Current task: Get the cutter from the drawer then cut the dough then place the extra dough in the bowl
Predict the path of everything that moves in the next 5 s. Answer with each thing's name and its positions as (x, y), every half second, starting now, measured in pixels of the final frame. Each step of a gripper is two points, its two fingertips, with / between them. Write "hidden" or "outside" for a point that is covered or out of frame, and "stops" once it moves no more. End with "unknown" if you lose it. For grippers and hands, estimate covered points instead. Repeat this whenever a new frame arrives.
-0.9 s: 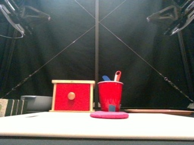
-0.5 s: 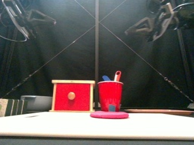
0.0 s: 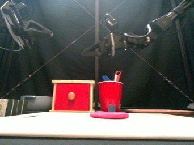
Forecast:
robot's left gripper: (49, 33)/(49, 33) (48, 37)/(48, 37) (50, 42)/(50, 42) (54, 58)/(56, 47) (51, 84)/(62, 68) (64, 95)/(75, 82) (63, 99)/(73, 87) (67, 97)/(76, 85) (65, 97)/(76, 85) (67, 92)/(76, 81) (64, 95)/(75, 82)
robot's right gripper: (87, 52)/(87, 52) (70, 70)/(70, 70) (72, 81)/(72, 81) (72, 82)/(72, 82) (71, 81)/(71, 81) (70, 80)/(70, 80) (69, 80)/(69, 80) stops

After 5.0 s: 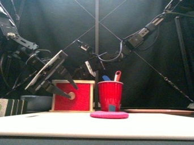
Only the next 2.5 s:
red drawer with wooden knob: (74, 97) (74, 97) (74, 97) (73, 97) (72, 96) (70, 95)
robot's left gripper: (64, 95)/(75, 82) (62, 101)/(74, 88) (65, 101)/(76, 88) (67, 99)/(76, 89) (64, 99)/(74, 88) (61, 98)/(72, 86)

